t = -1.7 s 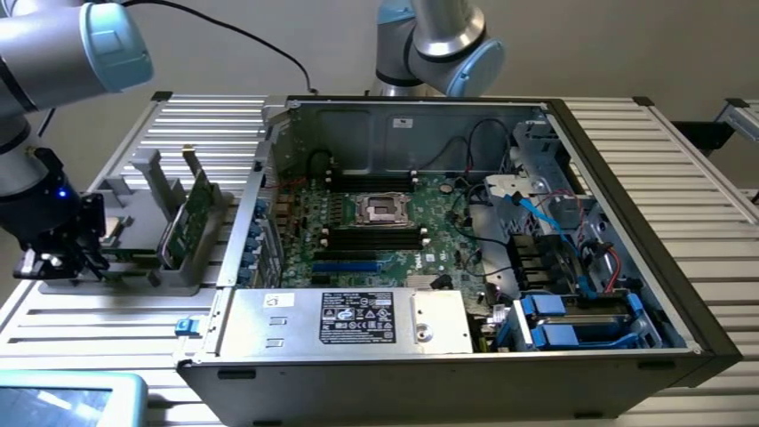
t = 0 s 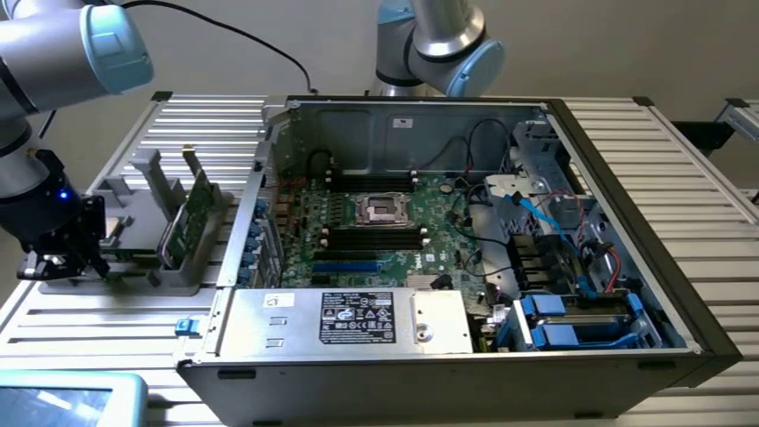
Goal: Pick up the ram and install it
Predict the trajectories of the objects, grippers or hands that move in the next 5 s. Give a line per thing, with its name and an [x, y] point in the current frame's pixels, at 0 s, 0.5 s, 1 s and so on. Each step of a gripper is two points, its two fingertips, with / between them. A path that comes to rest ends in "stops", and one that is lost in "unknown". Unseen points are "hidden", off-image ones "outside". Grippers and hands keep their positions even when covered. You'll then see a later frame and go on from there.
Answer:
green RAM stick: [101, 275] [101, 276] [101, 276] [101, 276] [101, 276] [99, 274] [96, 270] [90, 263] [81, 253] [71, 242] [61, 231]
gripper: [102, 273]/[97, 280] [100, 276]/[99, 277] [101, 276]/[100, 277] [102, 277]/[102, 278] [103, 278]/[102, 278] [103, 277]/[102, 278] [98, 271]/[97, 272] [93, 265]/[92, 266] [86, 257]/[85, 258] [77, 246]/[76, 247] [66, 235]/[66, 235]

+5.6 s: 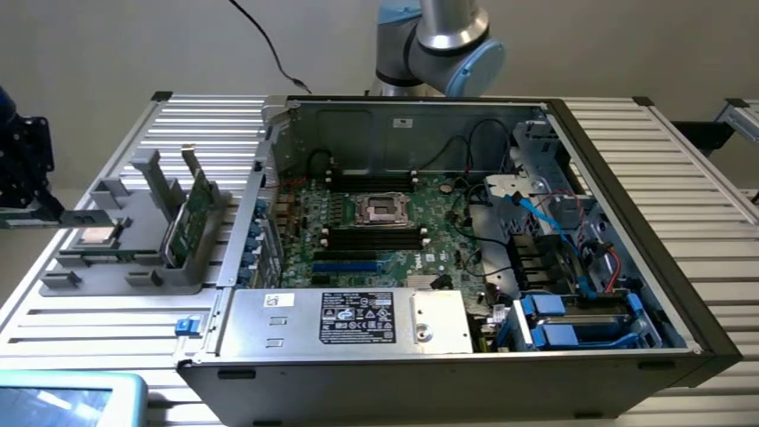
green RAM stick: [49, 218] [41, 205] [34, 190] [26, 174] [34, 172] [41, 170] [48, 168] [64, 166] [83, 164] [98, 162] [109, 162]
gripper: [53, 219]/[53, 220] [41, 205]/[40, 206] [27, 190]/[27, 190] [13, 173]/[12, 174] [6, 166]/[6, 166] [12, 166]/[12, 167] [33, 166]/[33, 167] [57, 163]/[57, 164] [81, 161]/[81, 162] [101, 159]/[100, 160] [115, 157]/[115, 158]

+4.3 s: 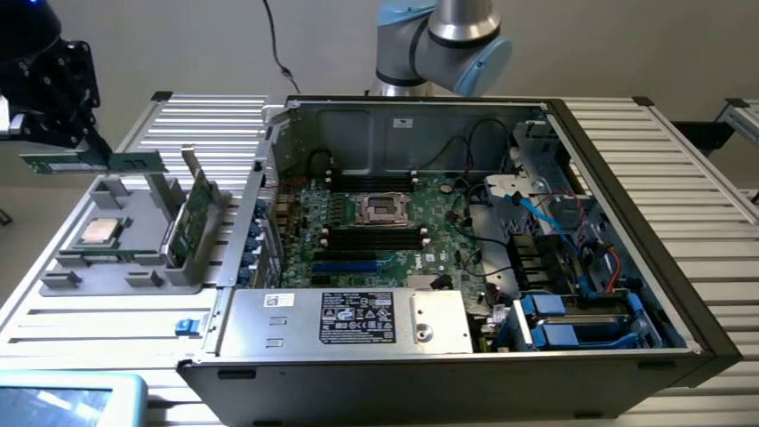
green RAM stick: [94, 163] [105, 162] [116, 161] [127, 161] [138, 160] [161, 161] [184, 162] [207, 162] [228, 162] [255, 161] [274, 162]
gripper: [93, 160]/[93, 161] [110, 158]/[110, 159] [118, 154]/[117, 155] [121, 155]/[120, 156] [138, 156]/[138, 157] [159, 158]/[159, 159] [183, 158]/[183, 159] [207, 158]/[206, 159] [230, 158]/[230, 159] [254, 158]/[254, 158] [278, 157]/[278, 158]

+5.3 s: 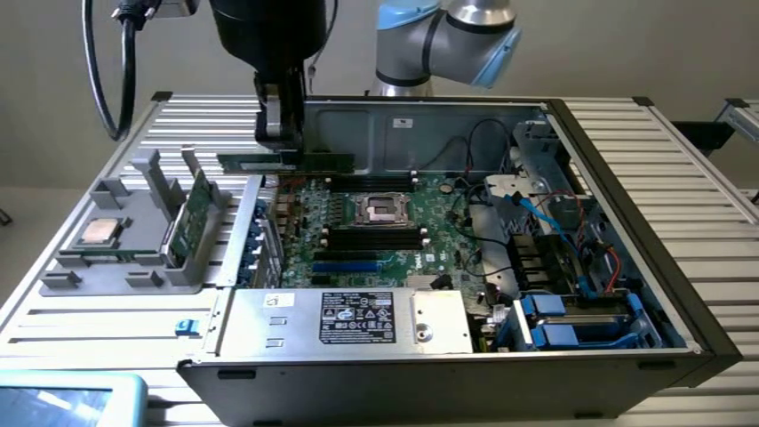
green RAM stick: [286, 163] [311, 163] [332, 162] [350, 161] [364, 162] [373, 163] [380, 164] stops
gripper: [292, 157]/[292, 158] [315, 157]/[315, 158] [335, 157]/[335, 158] [355, 155]/[356, 155] [371, 155]/[371, 156] [378, 157]/[378, 158] [386, 158]/[386, 158] stops

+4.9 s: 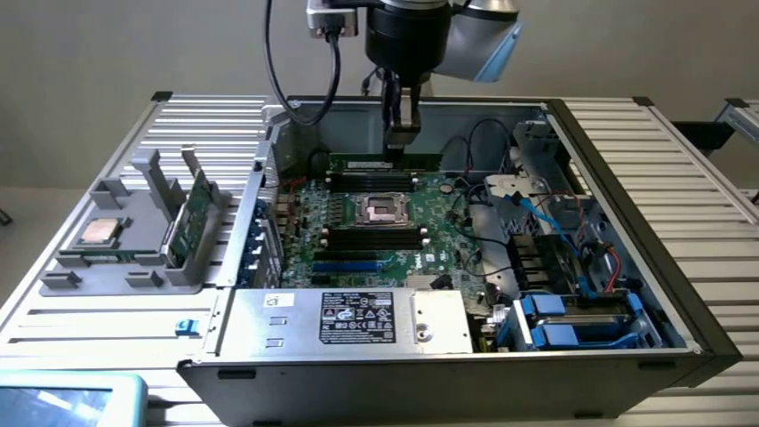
green RAM stick: [385, 163] [383, 164] [382, 165] [382, 165] [382, 166] [381, 170] [380, 174] [378, 179] [376, 183] [375, 188] [374, 192]
gripper: [392, 156]/[392, 157] [389, 159]/[389, 159] [388, 159]/[388, 160] [388, 159]/[388, 160] [388, 159]/[388, 160] [388, 162]/[388, 162] [387, 168]/[387, 168] [383, 173]/[383, 174] [381, 179]/[381, 179] [381, 182]/[381, 183] [380, 186]/[380, 186]

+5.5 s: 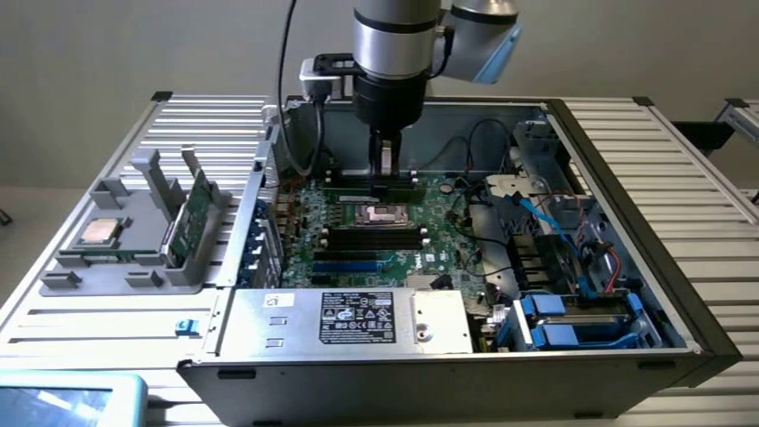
green RAM stick: [374, 196] [373, 200] [372, 205] [372, 212] [372, 219] [372, 227] [373, 228] [374, 229] stops
gripper: [379, 191]/[379, 191] [378, 196]/[378, 197] [377, 202]/[377, 202] [377, 207]/[377, 208] [377, 213]/[377, 214] [377, 220]/[377, 220] [377, 224]/[377, 224] [381, 226]/[381, 226] stops

